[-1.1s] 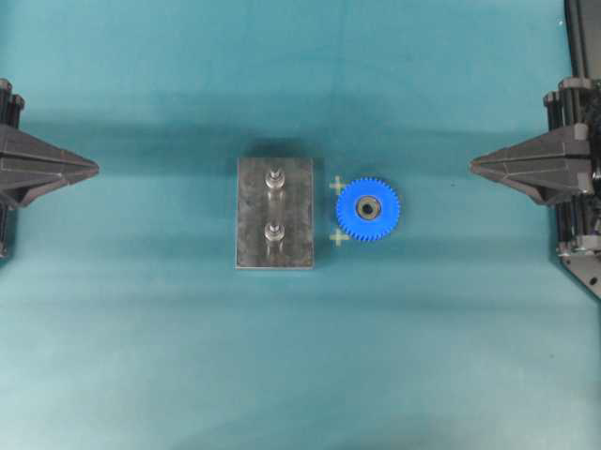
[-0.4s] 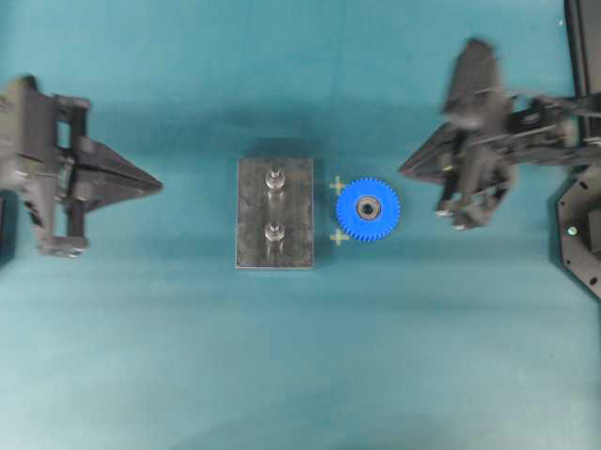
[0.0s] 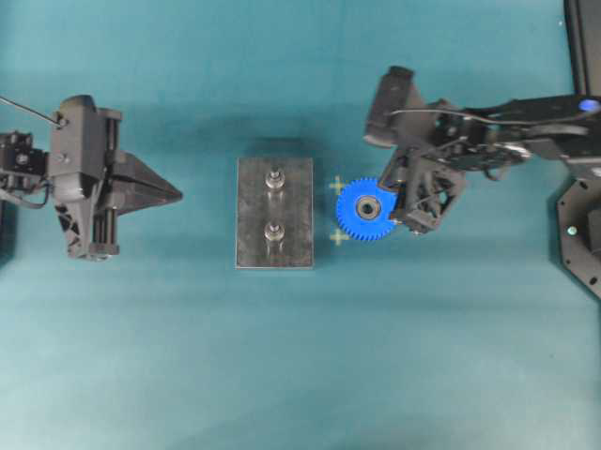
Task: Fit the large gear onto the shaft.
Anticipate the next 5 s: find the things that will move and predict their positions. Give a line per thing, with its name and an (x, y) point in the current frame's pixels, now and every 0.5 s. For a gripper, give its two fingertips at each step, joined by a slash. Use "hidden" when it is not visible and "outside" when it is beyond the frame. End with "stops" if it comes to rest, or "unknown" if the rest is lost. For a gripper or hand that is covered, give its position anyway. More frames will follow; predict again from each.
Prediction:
large blue gear: (368, 209) (368, 209) (368, 209) (368, 209) (353, 199) (311, 178) (280, 166) (278, 170) (275, 173) stops
robot's right gripper: (383, 187)/(383, 186) (366, 214)/(378, 167) (368, 217)/(379, 174) (369, 210)/(377, 183) (357, 199)/(364, 173) (305, 165)/(314, 136) (277, 160)/(286, 133) (274, 163)/(283, 136) (273, 165)/(284, 134) (276, 163)/(288, 124) (285, 198)/(294, 158)

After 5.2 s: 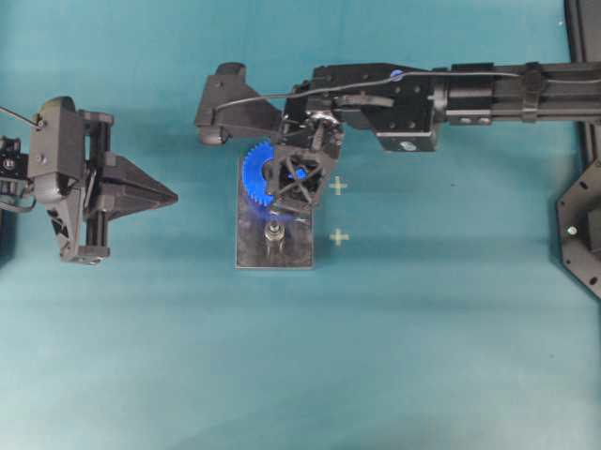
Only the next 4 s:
robot's right gripper: (291, 198)/(300, 158) (294, 165)/(306, 123) (332, 181)/(344, 140) (355, 201)/(364, 160) (358, 206)/(366, 163) (362, 207)/(370, 165) (359, 208)/(366, 166) (362, 211)/(369, 169) (364, 213)/(371, 171)

